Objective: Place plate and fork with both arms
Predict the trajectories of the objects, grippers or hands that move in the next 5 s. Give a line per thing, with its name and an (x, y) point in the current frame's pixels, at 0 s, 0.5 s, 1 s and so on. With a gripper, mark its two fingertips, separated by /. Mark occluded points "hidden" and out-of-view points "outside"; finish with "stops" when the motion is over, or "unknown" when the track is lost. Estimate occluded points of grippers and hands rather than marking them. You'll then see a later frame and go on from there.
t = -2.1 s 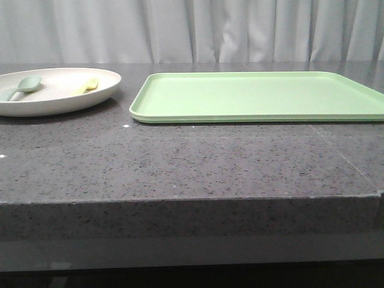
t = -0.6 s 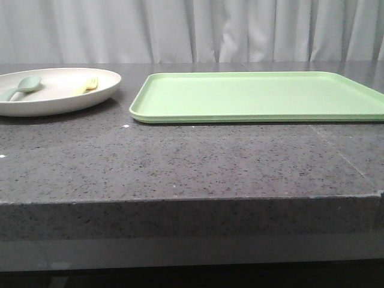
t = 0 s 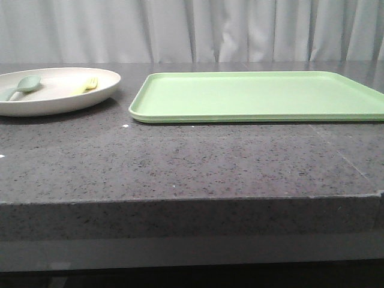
cream round plate: (51, 92) (51, 92) (51, 92) (51, 92) (51, 92) (51, 92) (51, 92) (52, 92) (53, 81) (83, 52) (160, 30)
yellow plastic fork: (84, 88) (84, 88) (84, 88) (84, 88) (84, 88) (84, 88) (84, 88) (85, 88) (86, 81) (118, 54) (195, 29)
pale green spoon: (19, 89) (19, 89) (19, 89) (19, 89) (19, 89) (19, 89) (19, 89) (20, 89) (24, 76) (58, 46) (136, 25)
robot's left gripper: outside outside outside outside outside outside outside outside outside (3, 35)/(4, 34) (96, 27)/(97, 26)

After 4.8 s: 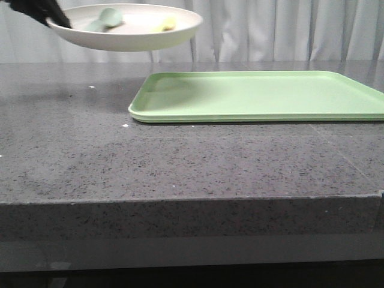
cream round plate: (125, 28) (214, 35) (244, 67) (242, 80) (241, 83) stops
yellow plastic fork: (164, 26) (242, 35) (268, 69) (264, 83) stops
pale green spoon: (103, 22) (185, 30) (214, 60) (210, 75) (208, 78) stops
robot's left gripper: (61, 25)/(62, 24) (142, 36)/(144, 35) (176, 64)/(178, 63) (176, 79)/(178, 78) (167, 83)/(186, 73) outside outside outside outside stops
robot's right gripper: outside outside outside outside outside outside outside outside outside (298, 23)/(349, 18) (262, 39)/(304, 37)

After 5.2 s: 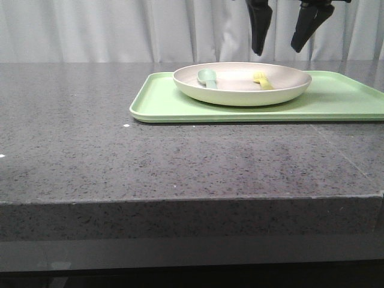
yellow plastic fork: (264, 84) (264, 84) (264, 84) (264, 84) (263, 84) (266, 78) (275, 60) (290, 41) (331, 45) (358, 83) (352, 88)
robot's right gripper: (264, 43)/(296, 43) (263, 65)/(288, 65) (255, 61)/(278, 61) (252, 76)/(274, 77) (255, 78)/(273, 78) (259, 78)/(268, 79) (262, 75)/(270, 76) (279, 29)/(289, 29) (329, 28)/(339, 28) (345, 77)/(356, 78) (342, 80)/(352, 80)

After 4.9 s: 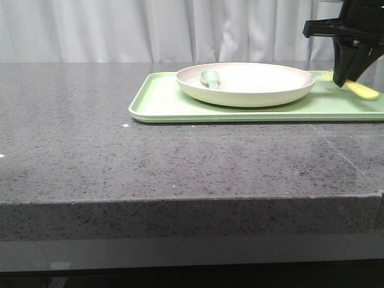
yellow plastic fork: (353, 86) (350, 97) stops
robot's right gripper: (342, 76)/(353, 77) (337, 89)/(357, 90) (347, 24)/(374, 25) outside outside outside outside stops

